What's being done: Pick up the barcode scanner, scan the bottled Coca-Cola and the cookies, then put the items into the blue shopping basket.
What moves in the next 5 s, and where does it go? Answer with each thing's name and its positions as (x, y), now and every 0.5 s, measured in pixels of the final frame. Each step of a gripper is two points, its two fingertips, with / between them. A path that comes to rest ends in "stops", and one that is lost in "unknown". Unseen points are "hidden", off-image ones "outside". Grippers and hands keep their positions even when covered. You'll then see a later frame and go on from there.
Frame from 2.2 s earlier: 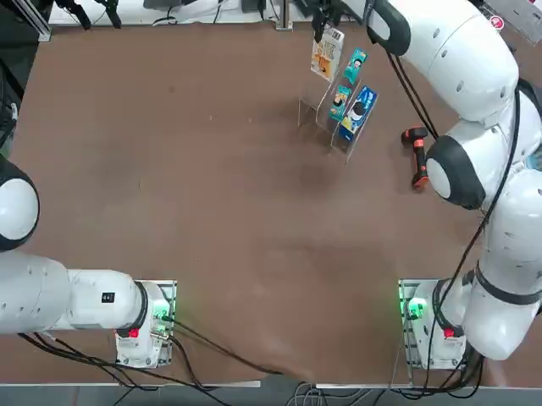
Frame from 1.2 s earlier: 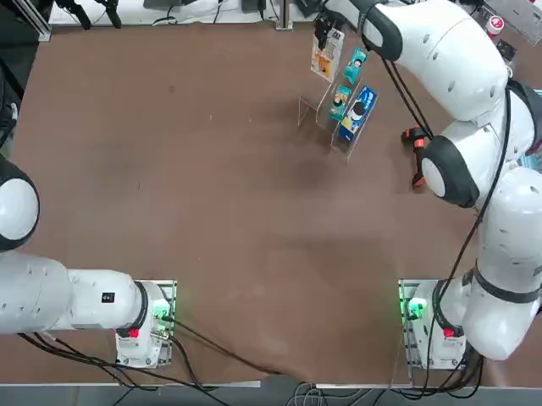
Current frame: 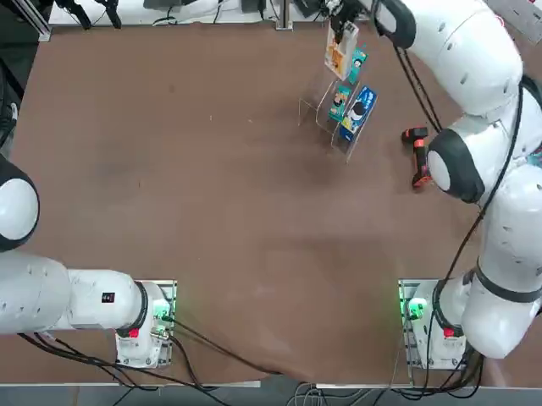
white and orange cookie box: (341, 49) (402, 28) (469, 30) (511, 53) (539, 84) (540, 117) (540, 136) (540, 155) (540, 163) stops
right gripper: (338, 42)/(346, 36) (402, 18)/(410, 12) (473, 19)/(479, 14) outside outside outside outside outside outside outside outside

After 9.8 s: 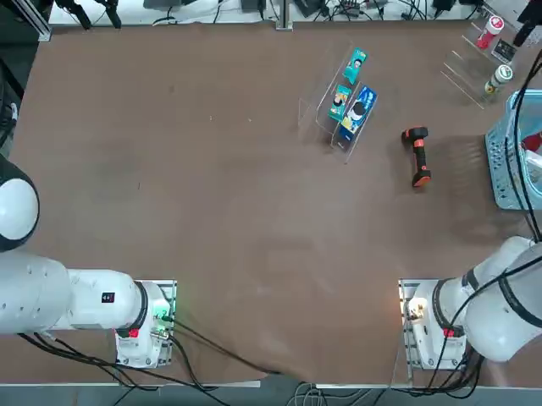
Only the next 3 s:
right gripper: (517, 45)/(530, 28) (496, 44)/(511, 22) (475, 38)/(494, 20) (456, 36)/(482, 22) (447, 35)/(479, 29) (447, 36)/(479, 35) (448, 38)/(479, 39)

